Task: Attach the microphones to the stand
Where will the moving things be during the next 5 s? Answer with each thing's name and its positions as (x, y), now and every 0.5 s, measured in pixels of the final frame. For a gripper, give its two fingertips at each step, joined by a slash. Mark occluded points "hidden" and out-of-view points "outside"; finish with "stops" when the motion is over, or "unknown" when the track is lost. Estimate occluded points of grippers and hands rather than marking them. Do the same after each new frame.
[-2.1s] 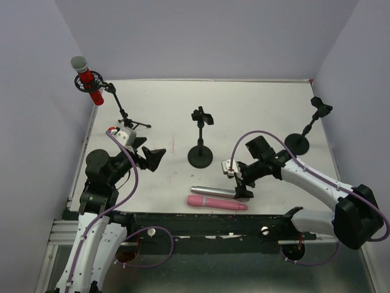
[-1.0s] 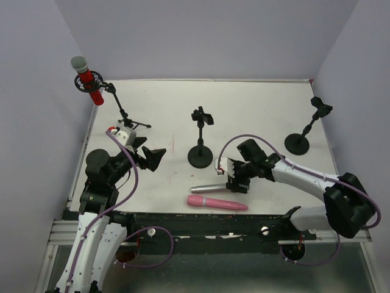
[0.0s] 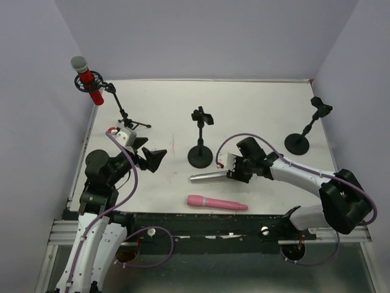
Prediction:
silver microphone: (220, 176) (222, 167) (225, 173) (219, 189) (215, 190) (213, 187) (210, 165) (220, 100) (237, 86) (240, 87) (240, 93)
robot's left gripper: (149, 138)/(166, 149) (154, 139)/(170, 153) (182, 167)/(189, 174) (205, 188)/(215, 188) (222, 195)/(228, 195) (218, 198)/(222, 199) (212, 174)/(216, 179) (227, 99)/(235, 102) (242, 87)/(250, 89) (244, 90)/(255, 93) (222, 81)/(236, 93)
robot's right gripper: (236, 178)/(238, 167) (240, 169)/(242, 156) (245, 168)/(243, 154) (237, 180)/(232, 167) (236, 180)/(231, 166) (235, 181)/(229, 159) (248, 148)/(249, 120) (234, 139)/(233, 121) (227, 126)/(225, 119) (230, 124)/(228, 121) (232, 131)/(231, 126)

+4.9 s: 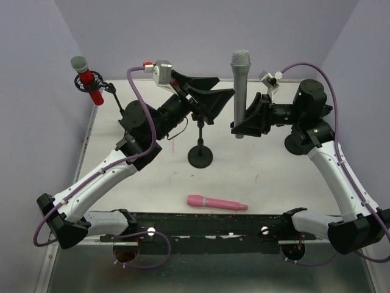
silver microphone: (240, 92) (241, 96) (238, 101) (236, 102) (235, 102) (234, 114) (240, 123) stops
robot's left gripper: (220, 79)/(234, 90) (238, 90)/(251, 99) (244, 94)/(250, 98) (240, 94)/(245, 98) (227, 96)/(238, 109) (174, 112)/(188, 132) (189, 130)/(198, 148) (204, 127)/(206, 133) (204, 130)/(204, 130) (200, 124)/(201, 124) (194, 128)/(211, 137)
robot's right gripper: (232, 129)/(231, 125) (233, 133)/(232, 127) (234, 137)/(233, 130) (233, 131)/(230, 125) (232, 131)/(231, 125) (232, 137)/(232, 129) (239, 147)/(239, 139) stops

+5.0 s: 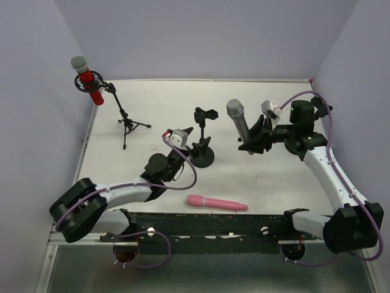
silver microphone: (241, 125) (242, 125) (242, 125) (242, 125) (241, 125) (240, 125) (220, 112) (213, 114) (212, 116) stops
robot's left gripper: (194, 128)/(211, 137) (171, 112)/(187, 131) (190, 103)/(194, 126) (197, 100)/(198, 122) (201, 104)/(201, 120) (201, 112)/(201, 116) (200, 115)/(200, 119) (199, 113)/(199, 118) (198, 114)/(199, 119) (197, 111)/(200, 123) (196, 108)/(200, 129)
robot's right gripper: (239, 147)/(238, 139) (239, 147)/(238, 140) (239, 147)/(238, 140) (239, 148)/(238, 140) (239, 147)/(238, 140) (238, 147)/(237, 140) (218, 134)/(218, 127) (213, 135)/(213, 128) (210, 138)/(210, 131) (209, 137)/(209, 131) (210, 141)/(210, 126)

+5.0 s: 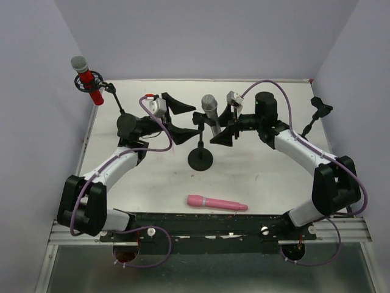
silver microphone: (213, 118) (212, 118) (212, 118) (212, 118) (205, 114) (175, 96) (158, 89) (154, 91) stops
black round-base microphone stand: (200, 143) (200, 143) (200, 143) (200, 142) (194, 139) (167, 126) (154, 122) stops
robot's left gripper: (195, 108)/(200, 129) (171, 116)/(185, 134) (186, 136)/(197, 147) (199, 128)/(206, 134) (202, 129)/(202, 129) (166, 111)/(166, 111) (151, 108)/(151, 108) (136, 108)/(153, 109) (128, 123)/(149, 123) (141, 138)/(160, 143) (143, 140)/(162, 147)
robot's right gripper: (210, 141)/(211, 126) (222, 139)/(226, 120) (232, 148)/(238, 129) (232, 149)/(238, 130) (232, 150)/(238, 131) (232, 150)/(238, 131) (232, 150)/(238, 131) (232, 151)/(238, 132) (237, 151)/(244, 133) (266, 134)/(285, 124) (294, 130)/(315, 132)

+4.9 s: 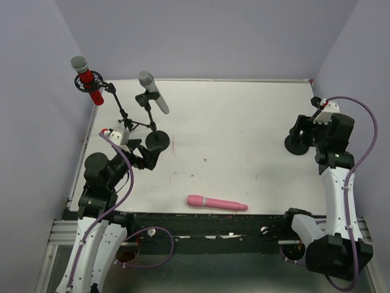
black round-base microphone stand: (307, 129) (307, 129) (304, 127) (264, 127) (240, 141) (238, 149) stops
robot's left gripper: (142, 139)/(161, 147) (143, 140)/(162, 147) (144, 140)/(162, 147) (144, 140)/(163, 147) (155, 141)/(170, 152) (176, 152)/(185, 170) (184, 161)/(192, 183) (174, 155)/(186, 175) (158, 159)/(174, 163) (143, 166)/(158, 160) (152, 167)/(164, 161)
robot's right gripper: (291, 130)/(313, 132) (300, 121)/(320, 123) (307, 118)/(309, 118) (266, 112)/(267, 111) (234, 132)/(235, 130) (233, 148)/(238, 137) (242, 161)/(252, 142) (253, 186)/(254, 164) (234, 212)/(224, 189) (219, 210)/(216, 190) (218, 200)/(218, 192)

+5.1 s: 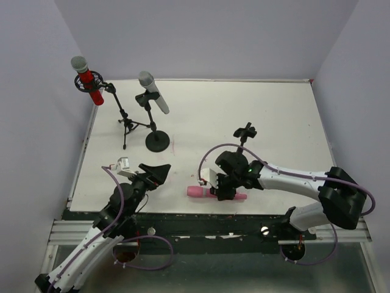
pink microphone: (216, 193) (217, 170) (218, 164) (219, 163) (219, 162) (205, 153) (195, 152) (188, 161) (187, 165) stops
robot's left gripper: (158, 169)/(168, 164) (176, 157)/(182, 159) (209, 158)/(215, 166) (215, 152)/(224, 158) (217, 150)/(223, 153) (205, 140)/(210, 146) (199, 140)/(204, 150) (192, 153)/(196, 165) stops
robot's right gripper: (218, 198)/(218, 191) (219, 178)/(220, 171) (220, 172)/(221, 166) (221, 171)/(222, 165) (221, 171)/(222, 165) (232, 177)/(232, 155) (245, 150)/(251, 125) (256, 144)/(255, 119) (248, 141)/(244, 118) (247, 141)/(243, 121) (247, 137)/(245, 130)

